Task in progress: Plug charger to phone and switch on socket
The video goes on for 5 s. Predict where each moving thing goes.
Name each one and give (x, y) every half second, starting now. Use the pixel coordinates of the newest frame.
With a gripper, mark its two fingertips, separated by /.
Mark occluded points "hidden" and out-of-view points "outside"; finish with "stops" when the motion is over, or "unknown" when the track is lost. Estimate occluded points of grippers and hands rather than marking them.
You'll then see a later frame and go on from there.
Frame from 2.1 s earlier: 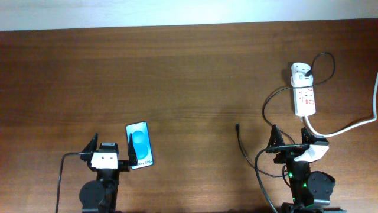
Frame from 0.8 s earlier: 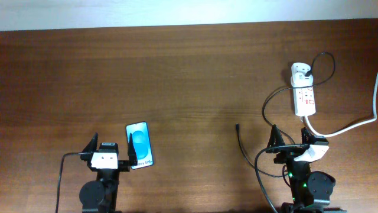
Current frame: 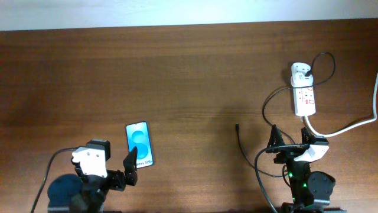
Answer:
robot's left gripper: (102, 144)/(136, 148) (118, 149)/(148, 157) (102, 131)/(134, 124) (110, 132)/(139, 124) (118, 132)/(146, 125) (125, 134)/(153, 129) (125, 135)/(153, 130) (127, 140)/(153, 133) (126, 150)/(153, 143) (126, 143)/(152, 136) (126, 141)/(150, 135)

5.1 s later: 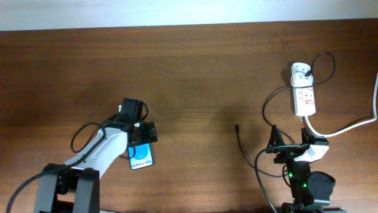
blue-screen Galaxy phone: (139, 146) (140, 146) (146, 143) (150, 124) (158, 126) (161, 120) (162, 118) (162, 116) (163, 114) (163, 111) (164, 110)
robot's left gripper: (126, 142)/(152, 136) (129, 148)/(149, 144) (137, 140)/(157, 134) (139, 122)/(161, 116) (147, 127)/(168, 118) (151, 122)/(169, 109) (151, 122)/(169, 108) (153, 118)/(169, 102) (155, 114)/(166, 94) stops
robot's right gripper: (275, 126)/(302, 128) (275, 126)/(302, 128) (275, 126)/(302, 128) (275, 126)/(302, 128) (239, 153)/(258, 135) (236, 164)/(238, 159) (244, 151)/(252, 139) (225, 140)/(235, 131) (178, 130)/(191, 116) (169, 115)/(176, 110) (170, 114)/(173, 112)

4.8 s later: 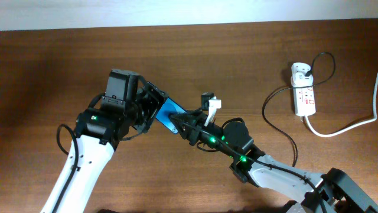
robot's left gripper: (155, 114)/(166, 95) (155, 114)/(166, 95) (157, 115)/(169, 96) (156, 117)/(169, 95) (141, 115)/(167, 103) (111, 135)/(142, 127) (111, 139)/(141, 129) (138, 134)/(156, 117) (164, 121)/(173, 102) (161, 115)/(164, 102) (162, 108)/(163, 102)
robot's right gripper: (169, 115)/(174, 112) (169, 115)/(174, 112) (171, 114)/(172, 113) (171, 113)/(171, 113) (177, 106)/(177, 106) (174, 113)/(173, 113) (171, 118)/(171, 119) (175, 118)/(175, 119) (176, 116)/(176, 116) stops

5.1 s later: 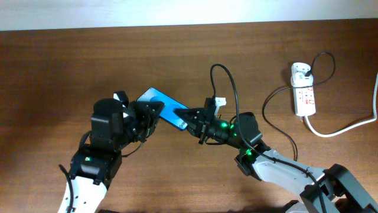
blue-screen Galaxy phone: (164, 109) (162, 108) (159, 110) (160, 116) (162, 122) (162, 123) (164, 123) (168, 114) (173, 105) (179, 99) (191, 107)
black charger cable: (274, 126) (274, 126) (274, 126) (274, 126) (274, 126) (273, 126) (273, 126) (271, 123) (269, 121) (267, 118) (265, 119)
robot's left gripper: (162, 108)/(163, 103) (162, 105)/(162, 104) (158, 108)/(158, 107) (160, 118)/(160, 118) (160, 118)/(160, 118) (161, 119)/(162, 119) (161, 119)/(162, 119) (168, 109)/(169, 109) (173, 91)/(173, 91) (173, 95)/(173, 95) (188, 102)/(188, 102)
robot's right gripper: (175, 113)/(175, 113) (175, 111)/(174, 115) (175, 122)/(182, 125) (207, 113)/(225, 115) (237, 130)/(258, 130) (232, 132)/(241, 133) (233, 138)/(233, 138) (219, 147)/(219, 147) (215, 155)/(215, 155) (212, 155)/(212, 154) (207, 151)/(207, 151)

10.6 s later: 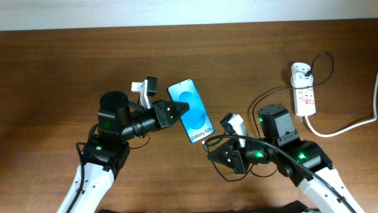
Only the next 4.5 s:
blue-screen Galaxy phone: (191, 111) (191, 110) (191, 110) (194, 112) (199, 109) (201, 100) (200, 102) (199, 104) (199, 105) (201, 108)
robot's left gripper: (188, 106)/(188, 106) (188, 106)/(188, 106) (188, 106)/(188, 106) (192, 106)/(192, 106) (197, 113)/(197, 113) (201, 103)/(202, 103) (197, 99)/(198, 99) (196, 96)/(196, 97) (197, 102)/(198, 102) (194, 104)/(194, 104)
robot's right gripper: (209, 157)/(209, 157) (209, 154)/(209, 154) (208, 153)/(208, 152) (206, 151)/(206, 151) (205, 150)/(205, 150) (204, 136)/(204, 136) (208, 139)/(212, 134) (203, 141)/(205, 139) (203, 140)/(203, 140) (204, 146)/(212, 139)

